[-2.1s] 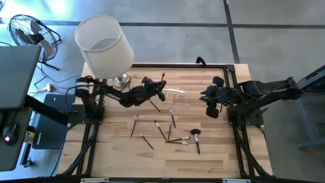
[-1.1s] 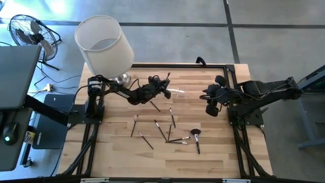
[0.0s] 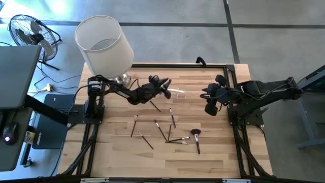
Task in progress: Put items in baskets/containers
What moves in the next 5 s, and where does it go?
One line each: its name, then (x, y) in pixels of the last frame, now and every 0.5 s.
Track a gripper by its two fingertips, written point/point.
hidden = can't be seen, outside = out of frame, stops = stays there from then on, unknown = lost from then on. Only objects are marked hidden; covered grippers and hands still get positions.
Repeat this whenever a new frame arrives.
fan makeup brush: (197, 140) (197, 140) (197, 140) (197, 140) (197, 140) (197, 140) (197, 140) (197, 140) (198, 140) (197, 120) (196, 95)
robot's left gripper: (169, 79)/(171, 81) (172, 80)/(175, 83) (179, 112)/(179, 112) (156, 125)/(156, 125) (137, 129)/(137, 129) (133, 122)/(133, 122) (133, 121)/(133, 121) (133, 121)/(133, 121) (133, 121)/(133, 121) (134, 119)/(134, 119) (137, 113)/(137, 113)
robot's right gripper: (200, 95)/(202, 91) (201, 98)/(202, 93) (200, 103)/(202, 99) (195, 115)/(195, 115) (197, 131)/(197, 131) (199, 147)/(199, 147) (198, 142)/(199, 142) (195, 140)/(200, 138) (199, 139)/(200, 138) (198, 125)/(199, 124) (196, 95)/(197, 95)

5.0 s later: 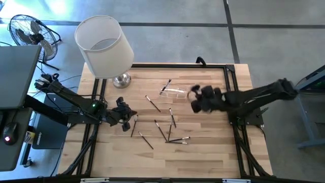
fan makeup brush: (196, 95) (189, 79) (182, 83) (180, 86) stops
robot's left gripper: (137, 113)/(137, 113) (137, 113)/(137, 113) (137, 110)/(137, 110) (137, 111)/(137, 111) (136, 119)/(136, 119) (136, 119)/(136, 119) (136, 119)/(136, 119) (137, 119)/(137, 119) (145, 121)/(145, 121) (130, 125)/(130, 125) (132, 126)/(133, 126)
robot's right gripper: (196, 95)/(197, 95) (187, 82)/(187, 81) (181, 85)/(182, 84) (181, 86)/(182, 82) (182, 82)/(184, 79) (187, 79)/(189, 75) (186, 94)/(186, 93) (193, 114)/(193, 114) (200, 124)/(200, 124) (192, 126)/(192, 126) (188, 127)/(188, 127)

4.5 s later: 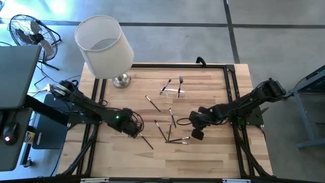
robot's left gripper: (130, 125)/(130, 125) (132, 126)/(133, 126) (131, 127)/(134, 128) (136, 129)/(136, 129) (138, 129)/(138, 129) stops
robot's right gripper: (192, 126)/(192, 126) (188, 127)/(188, 127) (187, 127)/(187, 127) (181, 125)/(181, 125) (164, 125)/(164, 125) (151, 123)/(151, 123) (152, 124)/(152, 123) (152, 128)/(151, 125) (152, 127)/(152, 125) stops

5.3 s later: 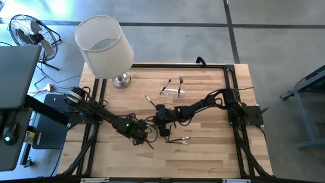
thin black makeup brush: hidden hidden hidden hidden hidden hidden hidden hidden (176, 108) (179, 94) (175, 87)
robot's left gripper: (139, 129)/(139, 129) (142, 129)/(142, 129) (143, 128)/(143, 129) (143, 125)/(144, 129) (141, 125)/(142, 130) (141, 130)/(141, 130) (142, 130)/(142, 130) (158, 120)/(159, 120) (181, 110)/(181, 110) (179, 92)/(179, 92) (176, 83)/(176, 83)
robot's right gripper: (152, 126)/(152, 122) (153, 128)/(152, 125) (155, 127)/(155, 126) (153, 126)/(153, 126) (152, 126)/(152, 126) (152, 126)/(152, 126) (160, 122)/(160, 122) (181, 126)/(181, 126) (193, 122)/(193, 122) (193, 118)/(193, 118) (192, 113)/(192, 113)

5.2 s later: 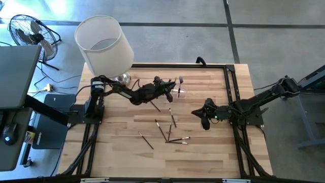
robot's left gripper: (175, 82)/(176, 84) (179, 83)/(180, 84) (184, 98)/(184, 100) (159, 123)/(159, 123) (148, 127)/(148, 127) (138, 121)/(138, 121) (137, 121)/(137, 121) (137, 121)/(137, 121) (137, 121)/(137, 121) (137, 121)/(137, 121) (140, 121)/(140, 121)
robot's right gripper: (192, 113)/(192, 113) (192, 113)/(192, 113) (192, 115)/(192, 115) (192, 113)/(192, 113) (179, 114)/(179, 114) (173, 118)/(173, 118) (175, 121)/(177, 119) (174, 123)/(177, 121) (173, 123)/(176, 121) (173, 122)/(176, 120) (175, 126)/(175, 125)

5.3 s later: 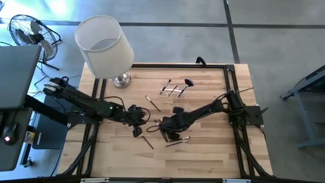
thin black makeup brush: (168, 124) (165, 129) (163, 128) (162, 127) (162, 126) (161, 125) (161, 126) (163, 126) (168, 122) (175, 115) (178, 112)
thin black makeup brush: (161, 131) (159, 133) (157, 134) stops
robot's left gripper: (146, 123)/(146, 123) (153, 128)/(153, 128) (154, 124)/(155, 128) (154, 123)/(154, 126) (154, 125)/(154, 128) (151, 126)/(151, 126) (151, 125)/(151, 125) (153, 125)/(153, 125) (159, 126)/(159, 126) (168, 119)/(168, 119) (172, 117)/(172, 117)
robot's right gripper: (175, 128)/(175, 128) (173, 132)/(173, 132) (171, 131)/(171, 131) (169, 129)/(169, 129) (168, 127)/(168, 127) (167, 124)/(167, 124) (170, 122)/(170, 120) (183, 120)/(184, 117) (195, 126)/(195, 125) (190, 119)/(190, 118) (184, 115)/(183, 111)

